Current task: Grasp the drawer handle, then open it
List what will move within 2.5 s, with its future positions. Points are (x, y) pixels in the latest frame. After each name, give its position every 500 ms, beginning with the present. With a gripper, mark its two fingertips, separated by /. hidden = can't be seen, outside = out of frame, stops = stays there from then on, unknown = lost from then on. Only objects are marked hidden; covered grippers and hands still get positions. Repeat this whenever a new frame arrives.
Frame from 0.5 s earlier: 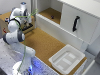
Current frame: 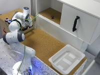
gripper: (29, 26)/(24, 23) (30, 28)/(26, 25) (30, 29)/(26, 25) (30, 29)/(27, 26) (30, 29)/(27, 26) (29, 29)/(28, 27)

